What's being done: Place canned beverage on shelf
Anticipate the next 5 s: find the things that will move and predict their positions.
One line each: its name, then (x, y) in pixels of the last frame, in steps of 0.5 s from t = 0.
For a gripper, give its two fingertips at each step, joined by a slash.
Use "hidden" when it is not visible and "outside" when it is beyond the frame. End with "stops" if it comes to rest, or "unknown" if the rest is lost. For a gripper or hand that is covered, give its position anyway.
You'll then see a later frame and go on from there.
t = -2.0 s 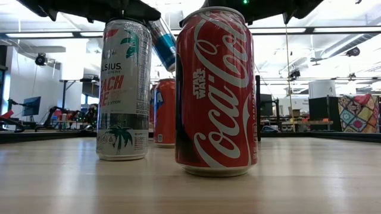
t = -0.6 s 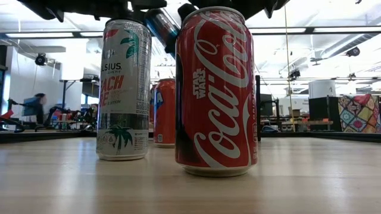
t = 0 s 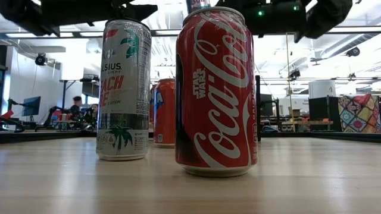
slim blue and silver can: (201, 20) (192, 10) (191, 10) (188, 11) (176, 18) (162, 27) (161, 28) (164, 37) (179, 48) hidden hidden
robot's left gripper: (156, 6)/outside (170, 3)/outside (187, 5)/outside (188, 4)/outside (166, 14)/(168, 7) (164, 22)/(166, 18) (164, 22)/(166, 17) (160, 19)/(165, 14) (146, 11)/(149, 8) (128, 5)/outside outside
robot's right gripper: (188, 23)/(192, 29) (175, 15)/(179, 22) (174, 17)/(178, 23) (173, 18)/(179, 27) (176, 14)/(184, 27) outside/(165, 14) outside/(156, 9) (155, 10)/(160, 19) (167, 35)/(173, 41) (175, 52)/(181, 57) (179, 62)/(186, 66)

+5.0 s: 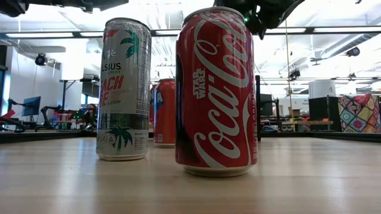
robot's left gripper: outside (130, 6)/(134, 4) stops
robot's right gripper: (179, 62)/(186, 66) (183, 73)/(191, 76) (180, 77)/(189, 80) (180, 77)/(189, 80) (180, 78)/(190, 81) (181, 78)/(190, 81) (182, 79)/(191, 81) (182, 79)/(192, 81) (181, 79)/(193, 82) (179, 74)/(191, 76) (177, 53)/(188, 57)

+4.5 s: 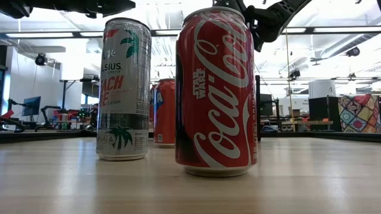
robot's right gripper: (179, 74)/(191, 76) (177, 53)/(188, 57) (178, 44)/(185, 46) (195, 63)/(195, 63) (197, 75)/(197, 75) (198, 81)/(198, 81) (194, 82)/(194, 82) (193, 79)/(193, 79) (192, 78)/(192, 78) (192, 77)/(192, 77) (190, 65)/(190, 65)

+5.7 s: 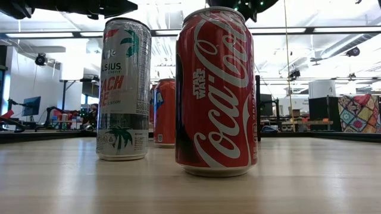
robot's left gripper: (132, 9)/(136, 8) (132, 9)/(136, 8) (132, 9)/(136, 9) (132, 9)/(136, 9) (132, 9)/(136, 8) (132, 9)/(136, 8) (132, 9)/(136, 9) (132, 9)/(136, 9) (132, 9)/(136, 9) (133, 5)/(136, 3) (142, 12)/(142, 5)
robot's right gripper: (193, 63)/(193, 63) (185, 69)/(185, 69) (190, 75)/(190, 75) (192, 77)/(192, 77) (194, 79)/(194, 79) (196, 81)/(196, 81) (197, 81)/(197, 81) (198, 82)/(198, 82) (193, 70)/(193, 70) (194, 48)/(194, 48) (200, 39)/(200, 39)

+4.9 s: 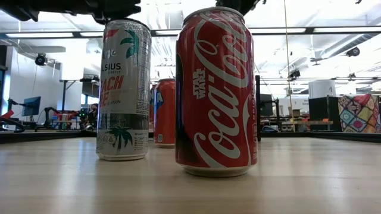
robot's left gripper: (139, 8)/(140, 1) (150, 19)/(149, 9) (160, 35)/(157, 27) (165, 53)/(162, 48) (166, 54)/(164, 51) (166, 56)/(163, 52) (166, 58)/(164, 55) (176, 73)/(173, 72) (177, 77)/(176, 77) (176, 87)/(174, 89) (180, 95)/(181, 95)
robot's right gripper: (198, 42)/(198, 42) (213, 40)/(213, 40) (208, 26)/(208, 26) (206, 24)/(206, 24) (206, 25)/(206, 25) stops

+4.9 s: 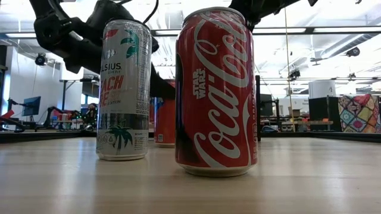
orange soda can: (171, 113) (170, 107) (158, 86) (150, 77) (150, 81) (150, 86) (153, 92) (155, 95) (154, 96) stops
robot's left gripper: (181, 95)/(181, 96) (180, 93)/(180, 93) (167, 64)/(170, 61) (143, 61)/(152, 56) (139, 67)/(151, 63) (145, 77)/(159, 75) (150, 80)/(165, 79) (152, 84)/(168, 85) stops

